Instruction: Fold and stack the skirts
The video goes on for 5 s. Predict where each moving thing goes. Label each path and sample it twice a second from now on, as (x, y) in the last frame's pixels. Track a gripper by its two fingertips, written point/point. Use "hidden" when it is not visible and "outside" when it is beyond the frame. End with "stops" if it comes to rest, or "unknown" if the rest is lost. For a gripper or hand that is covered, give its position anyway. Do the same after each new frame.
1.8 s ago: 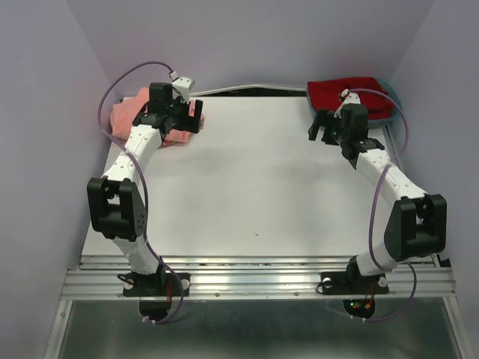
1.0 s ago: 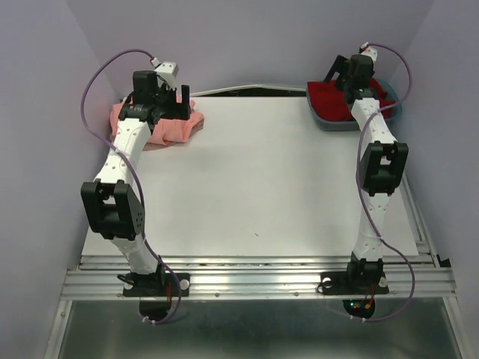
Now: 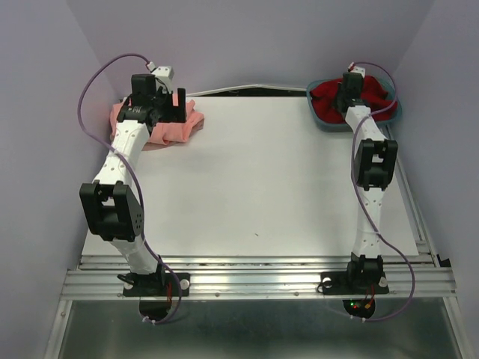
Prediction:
red pleated skirt: (352, 99) (343, 91) (334, 83) (305, 110) (297, 132) (289, 153) (276, 165) (270, 171) stops
robot's left gripper: (162, 113)/(186, 115) (169, 115)/(192, 116) (167, 100)/(190, 103) (165, 108)/(187, 113) (191, 151)/(207, 165) (206, 141)/(219, 157) (205, 153)/(215, 172) (212, 160)/(221, 181) (225, 171)/(232, 191) (218, 172)/(229, 189) (204, 179)/(218, 190)
robot's right gripper: (342, 103)/(342, 103) (363, 46)/(363, 46) outside (296, 86)/(296, 86) (283, 145)/(285, 145) (276, 171)/(276, 170) (259, 178)/(259, 177) (255, 168)/(255, 168) (256, 172)/(256, 172) (267, 172)/(278, 160) (291, 192)/(302, 176)

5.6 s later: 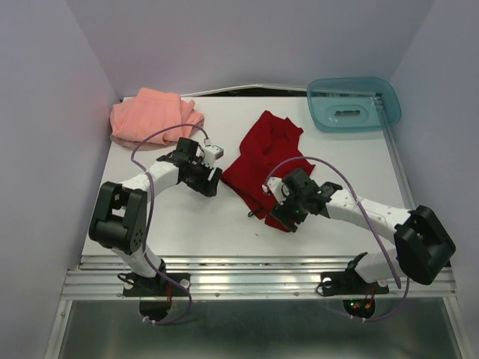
red pleated skirt: (269, 169) (266, 162) (265, 151) (278, 146) (280, 138) (276, 132) (277, 130) (279, 129) (282, 129) (286, 121) (266, 147)
robot's left gripper: (203, 186)/(216, 194) (214, 177)/(226, 183) (223, 177)/(227, 179) (209, 134)/(213, 136) (235, 180)/(245, 201) (242, 175)/(250, 196) (250, 168)/(257, 188) (254, 155)/(263, 175) (241, 157)/(248, 173) (229, 149)/(229, 149) (209, 115)/(209, 115)
robot's right gripper: (285, 225)/(293, 210) (292, 189)/(292, 189) (289, 154)/(289, 154) (297, 115)/(298, 115) (289, 105)/(289, 105) (283, 95)/(284, 95) (281, 96)/(282, 96) (278, 96)/(278, 96) (288, 86)/(288, 86) (301, 72)/(302, 72) (301, 106)/(302, 106)

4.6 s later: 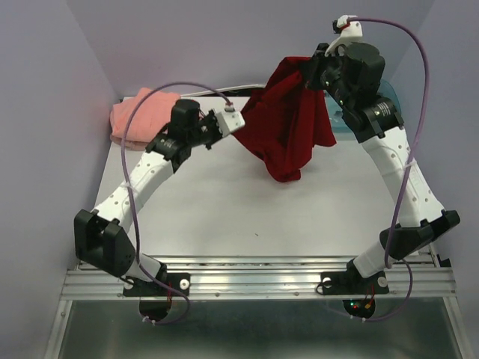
red pleated skirt: (287, 120) (260, 154) (252, 170) (254, 177) (254, 177) (254, 177) (254, 175) stops
robot's left gripper: (224, 127)/(224, 127) (208, 144)/(208, 144) (205, 188)/(205, 188) (211, 189)/(211, 189) (206, 191)/(206, 191) (205, 191)/(205, 191) (190, 179)/(196, 190) (199, 179)/(208, 193) (211, 189)/(215, 200) (213, 191)/(215, 204) (211, 179)/(211, 179)
robot's right gripper: (305, 62)/(305, 62) (299, 133)/(300, 133) (292, 177)/(292, 177) (282, 174)/(296, 157) (285, 182)/(291, 160) (274, 174)/(274, 167) (288, 166)/(288, 166) (294, 170)/(294, 170) (295, 169)/(295, 169) (295, 168)/(295, 168) (300, 161)/(300, 161)

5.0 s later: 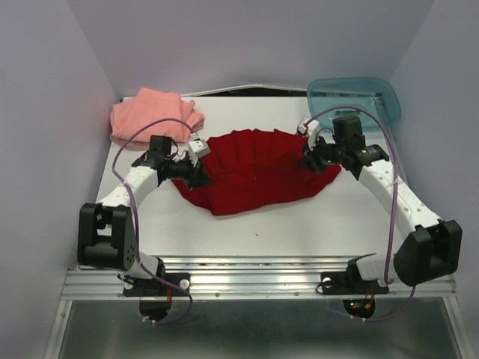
red pleated skirt: (254, 171) (253, 189) (253, 207) (254, 221) (251, 194) (250, 193) (241, 193) (233, 192) stops
robot's left gripper: (212, 181)/(212, 181) (193, 109)/(193, 109) (180, 146)/(180, 146) (192, 157)/(192, 157) (185, 132)/(203, 140) (184, 132)/(197, 140) (202, 178)/(206, 181) (220, 136)/(225, 140) (219, 112)/(231, 123) (241, 117)/(250, 127) (247, 122)/(257, 130)
robot's right gripper: (299, 163)/(299, 163) (313, 101)/(313, 101) (336, 122)/(336, 122) (319, 148)/(319, 148) (288, 150)/(307, 143) (291, 138)/(298, 134) (297, 179)/(297, 179) (267, 212)/(269, 210) (282, 156)/(285, 154) (284, 179)/(288, 176) (281, 191)/(281, 191)

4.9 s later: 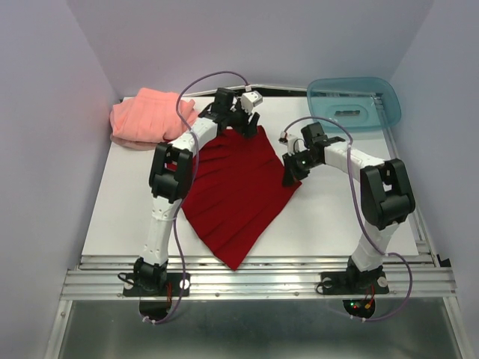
robot's left gripper: (248, 123)/(257, 132) (229, 129)/(241, 138) (220, 162)/(231, 169) (231, 160)/(235, 162) (234, 146)/(243, 155) (264, 160)/(268, 169) (265, 173)/(268, 180) (269, 175)/(271, 180) (273, 181)/(273, 181) (274, 181)/(274, 181) (278, 179)/(278, 179)
robot's right gripper: (282, 185)/(282, 185) (273, 177)/(283, 172) (278, 182)/(285, 179) (282, 204)/(282, 204) (287, 180)/(296, 179) (289, 182)/(295, 183) (287, 180)/(289, 181) stops

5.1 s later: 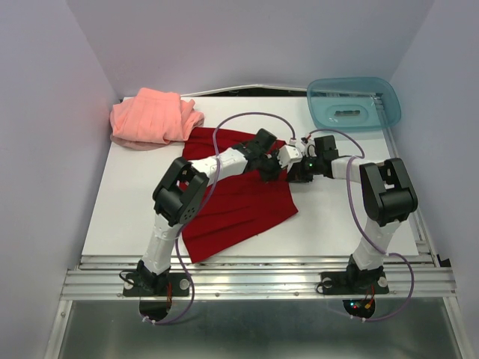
red pleated skirt: (232, 191) (238, 190) (239, 190) (239, 190) (233, 194) (232, 195) (232, 195) (232, 195) (237, 192) (245, 187) (245, 187)
robot's left gripper: (278, 178)/(278, 178) (283, 178)/(283, 178) (284, 178)/(284, 178) (284, 177)/(284, 177) (275, 164)/(278, 169) (257, 170)/(260, 173) (265, 178)/(267, 180) (265, 182)/(267, 184) (261, 184)/(263, 186) (242, 169)/(247, 179) (211, 199)/(214, 212)
robot's right gripper: (285, 180)/(286, 181) (303, 180)/(306, 181) (296, 182)/(296, 182) (287, 210)/(287, 210) (277, 222)/(277, 222) (276, 167)/(280, 170) (284, 145)/(286, 146) (274, 148)/(275, 149) (287, 153)/(287, 153) (284, 147)/(292, 154) (289, 178)/(297, 171)

